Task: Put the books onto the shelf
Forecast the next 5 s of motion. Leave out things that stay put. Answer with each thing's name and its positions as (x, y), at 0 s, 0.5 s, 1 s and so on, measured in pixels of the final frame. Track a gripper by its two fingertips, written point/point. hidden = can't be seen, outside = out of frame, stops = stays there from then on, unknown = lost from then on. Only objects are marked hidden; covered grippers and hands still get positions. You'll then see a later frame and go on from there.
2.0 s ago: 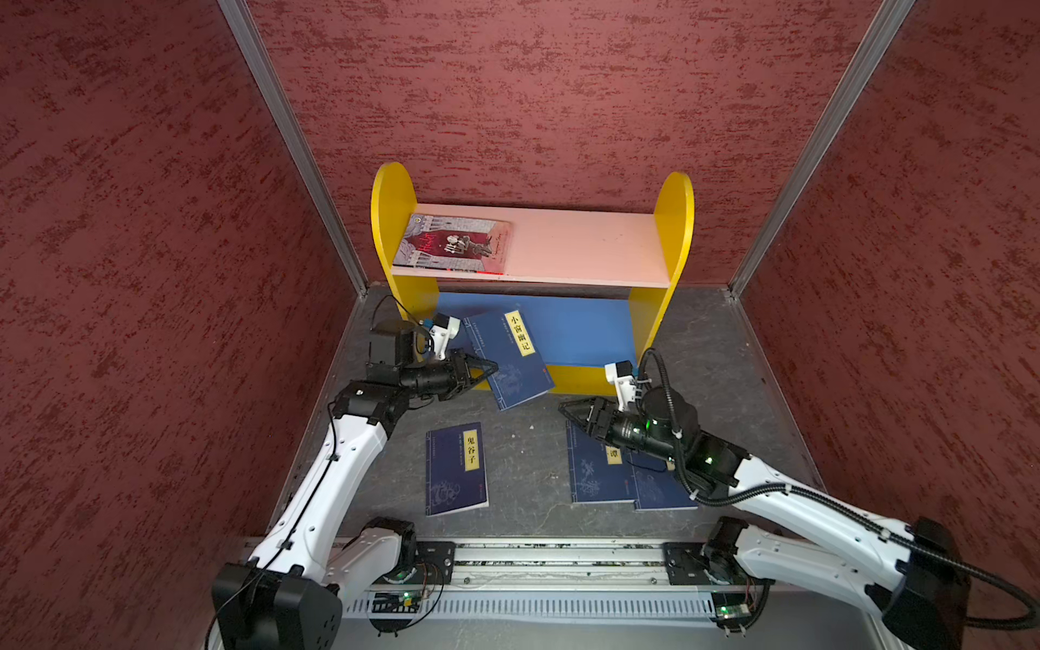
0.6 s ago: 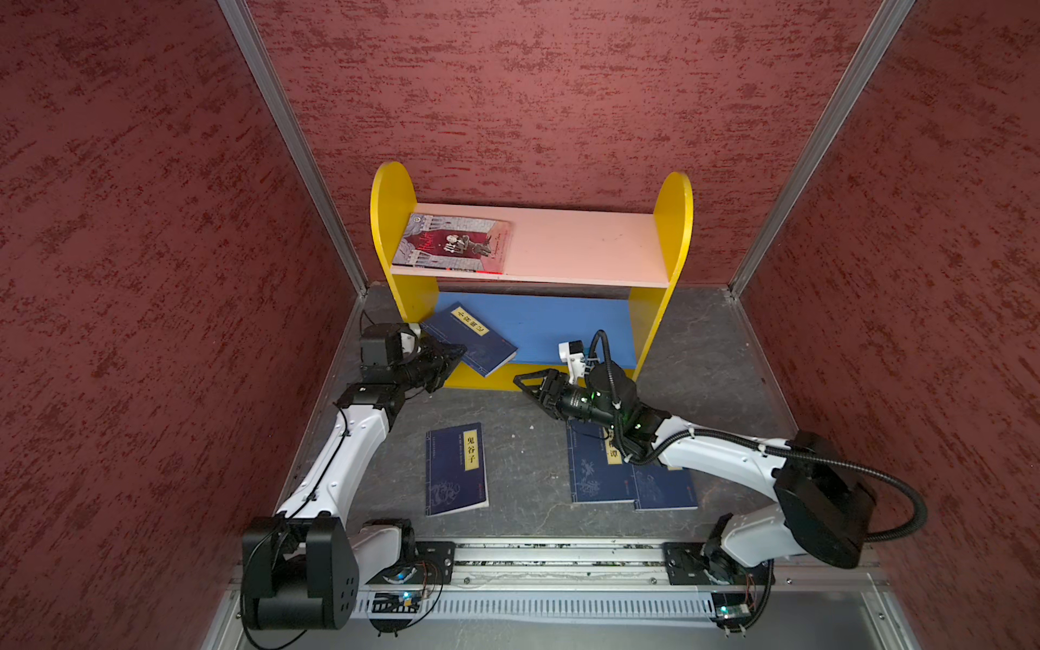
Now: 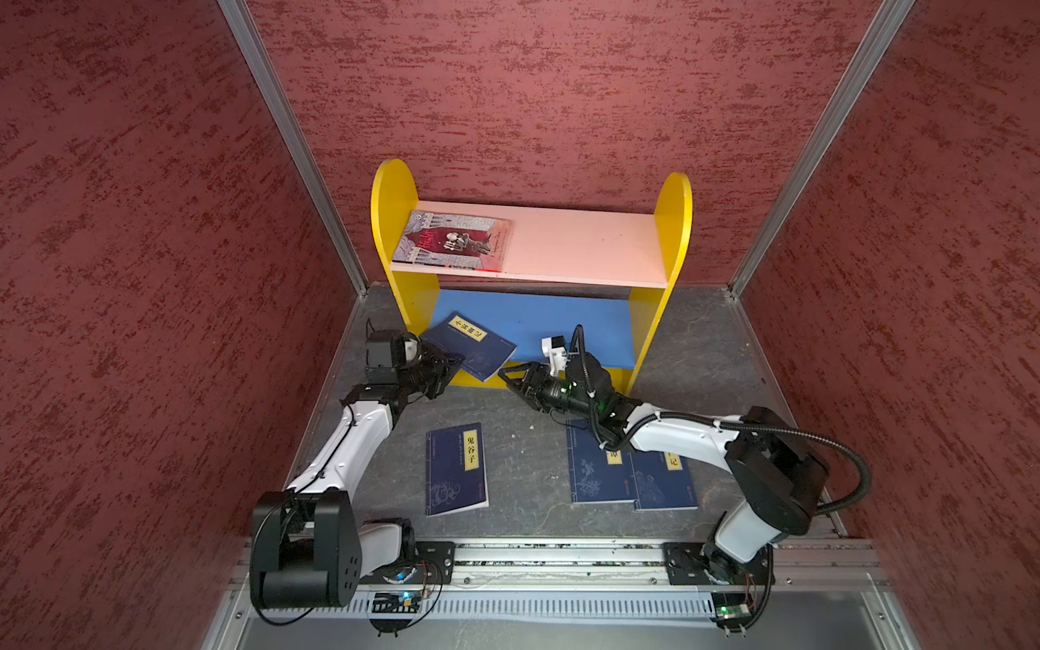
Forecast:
robot's left gripper: (462, 360)/(463, 358) (462, 360)/(463, 358) (463, 360)/(464, 356) (460, 372)/(463, 356) (451, 371)/(454, 353) (447, 377)/(449, 359) (448, 379)/(450, 360) (433, 357)/(438, 341) (412, 365)/(417, 351) stops
robot's right gripper: (501, 371)/(508, 381) (495, 371)/(502, 381) (491, 365)/(494, 371) (492, 363)/(493, 365) (498, 354)/(499, 356) (498, 341)/(501, 346) (499, 341)/(509, 351) (506, 338)/(517, 348) (503, 330)/(514, 339) (499, 327)/(511, 336) (496, 320)/(507, 328)

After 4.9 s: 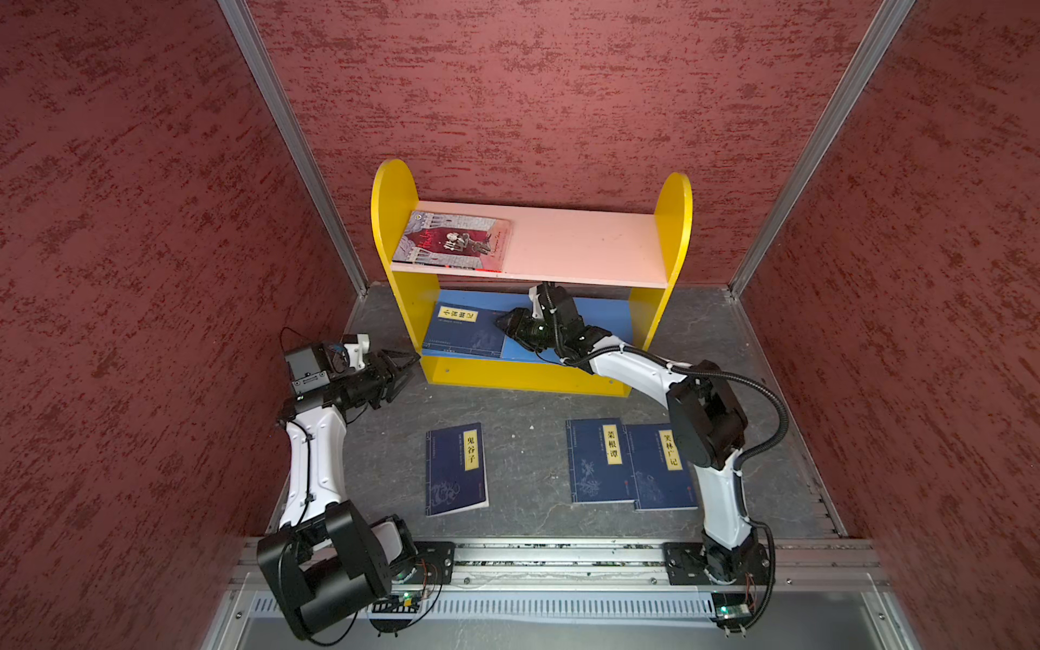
dark blue book with yellow label: (600, 460) (600, 460) (600, 460) (600, 460) (600, 460) (597, 459) (579, 457) (569, 455) (567, 453) (565, 449) (562, 444)
robot's left gripper: (413, 371)/(418, 356) (410, 384)/(415, 366) (410, 401)/(415, 381) (461, 409)/(470, 395) (506, 426)/(520, 422) (538, 438)/(553, 436) (519, 447)/(539, 443) (520, 459)/(541, 453) (534, 465)/(553, 459) (535, 460)/(551, 452) (535, 454)/(550, 444)
robot's right gripper: (496, 321)/(508, 330) (495, 318)/(506, 326) (510, 330)/(522, 339) (549, 396)/(564, 401) (600, 447)/(619, 456) (606, 455)/(625, 465) (592, 454)/(610, 462) (578, 460)/(596, 469) (576, 457)/(594, 467) (569, 450)/(585, 460) (565, 447)/(582, 457)

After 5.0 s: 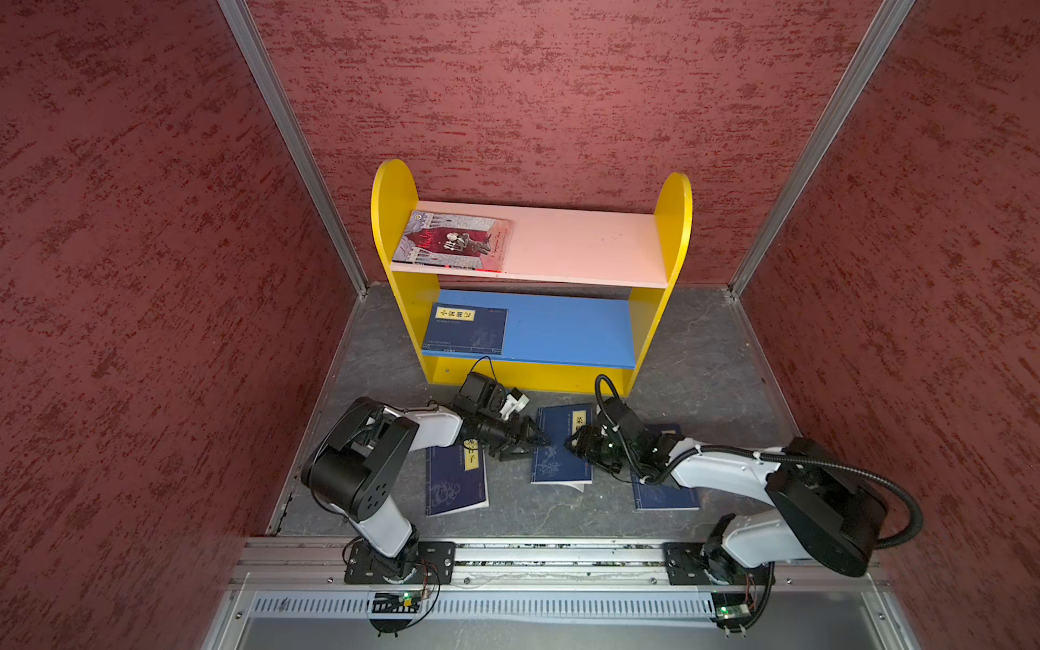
robot's right gripper: (565, 447)/(582, 457) (563, 445)/(580, 454) (563, 445)/(581, 454) (572, 451)/(591, 461) (571, 451)/(590, 460) (575, 455)/(591, 462) (584, 460)/(602, 469) (579, 463)/(597, 472) (562, 458)/(578, 466) (569, 461)/(578, 467) (580, 470)/(586, 473)

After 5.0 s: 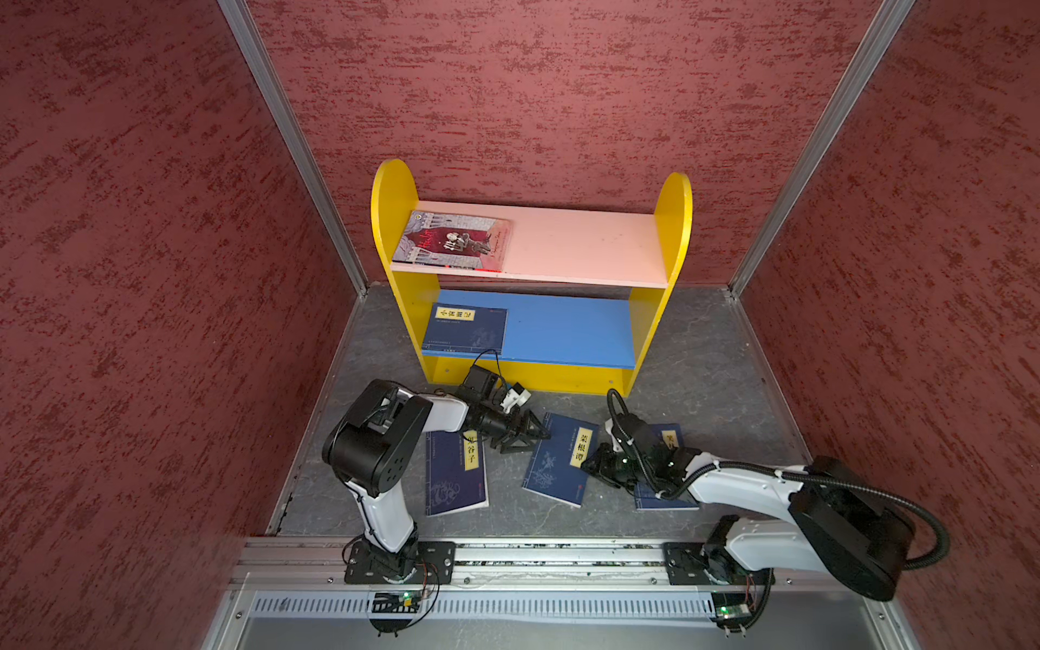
dark blue book with yellow label: (561, 458) (563, 454) (564, 451) (566, 450) (551, 445) (518, 437) (518, 437) (539, 440) (562, 442) stops
robot's left gripper: (535, 448)/(550, 438) (541, 447)/(557, 436) (539, 447)/(549, 433) (544, 442)/(552, 426) (547, 442)/(555, 427) (541, 429)/(553, 420) (489, 429)/(512, 422) (501, 438)/(527, 434) (520, 446)/(547, 446) (524, 431)/(552, 426) (541, 434)/(566, 428)
robot's right gripper: (580, 470)/(586, 473) (565, 458)/(577, 465) (566, 457)/(576, 465) (567, 455)/(578, 463) (571, 455)/(579, 460) (573, 454)/(584, 461) (569, 451)/(580, 457) (573, 451)/(586, 456) (579, 449)/(595, 454) (571, 446)/(585, 448) (565, 459)/(579, 463)

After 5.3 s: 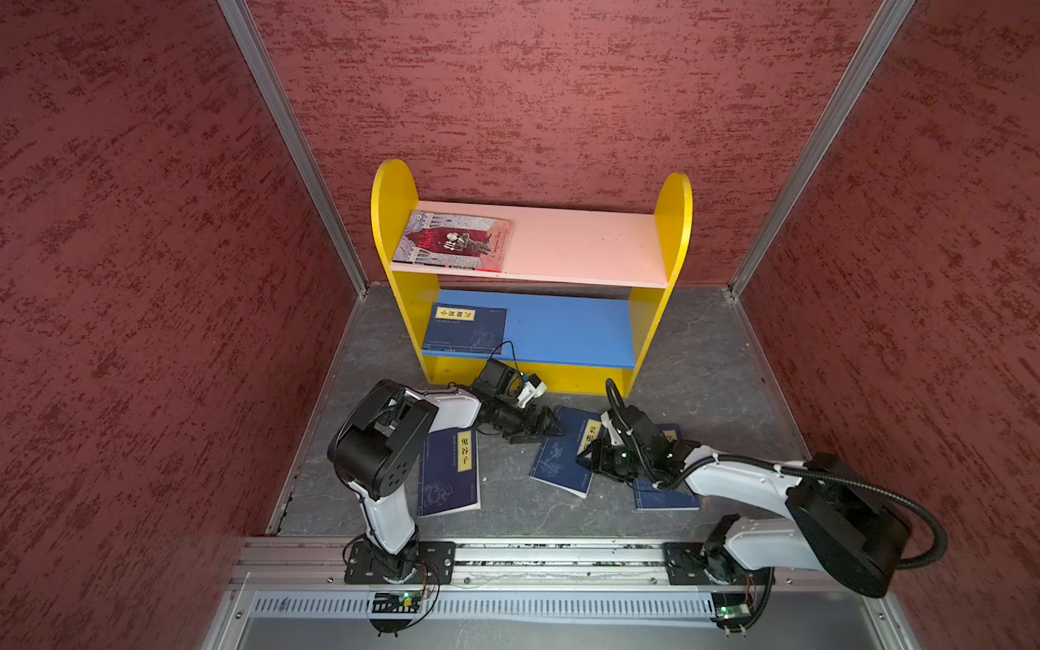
dark blue book with yellow label: (567, 450) (571, 448) (574, 441) (571, 439) (565, 437) (560, 409) (539, 379) (524, 357) (510, 338) stops
robot's left gripper: (543, 442)/(565, 436) (546, 447)/(567, 439) (537, 449)/(559, 438) (541, 463)/(554, 452) (549, 448)/(551, 447) (544, 417)/(545, 416) (512, 385)/(513, 383) (501, 370)/(502, 368) (502, 352)/(503, 350) (507, 348)/(508, 346) (495, 356)/(500, 341)
robot's right gripper: (576, 463)/(588, 468) (587, 460)/(590, 462) (587, 452)/(589, 453) (586, 455)/(588, 456) (578, 454)/(585, 457) (573, 432)/(586, 438) (559, 416)/(571, 422) (545, 402)/(552, 410) (526, 379)/(532, 390) (513, 359)/(517, 367) (515, 357)/(515, 358)

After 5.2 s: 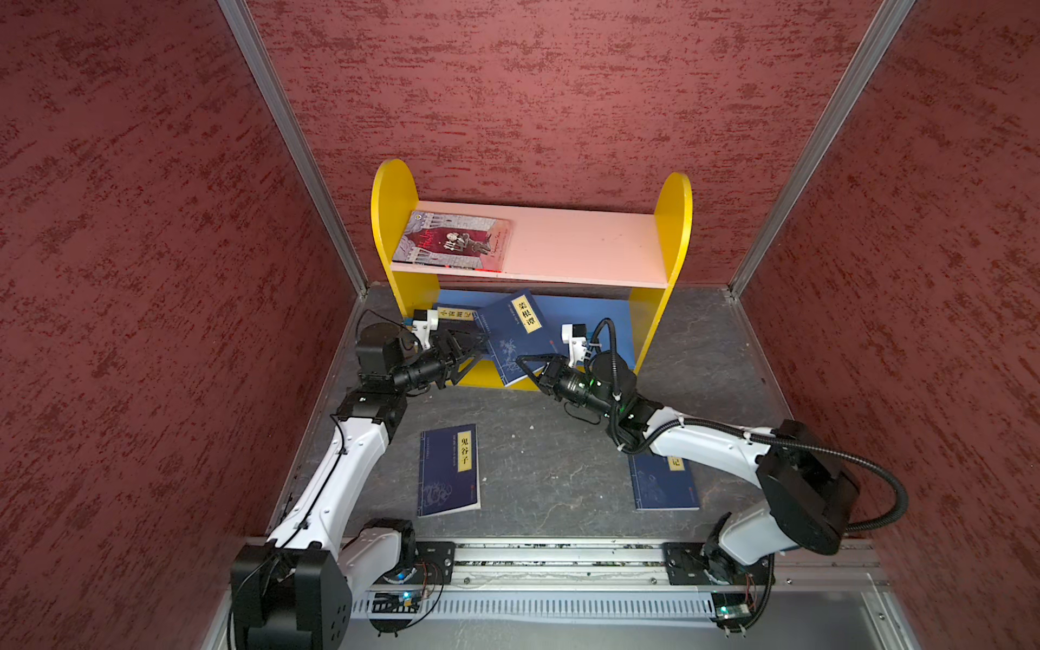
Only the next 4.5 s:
dark blue book with yellow label: (518, 336) (506, 346) (496, 344) (486, 336) (480, 329) (479, 323) stops
robot's left gripper: (481, 353)/(486, 337) (472, 354)/(478, 338) (476, 346)/(476, 344) (461, 332)/(461, 330) (457, 332)/(457, 330) (452, 346)/(455, 332) (435, 369)/(438, 348) stops
robot's right gripper: (516, 361)/(517, 362) (515, 375)/(516, 375) (511, 369)/(514, 374) (509, 354)/(513, 362) (506, 348)/(507, 351) (505, 341)/(505, 342) (500, 339)/(500, 340) (502, 330)/(502, 331) stops

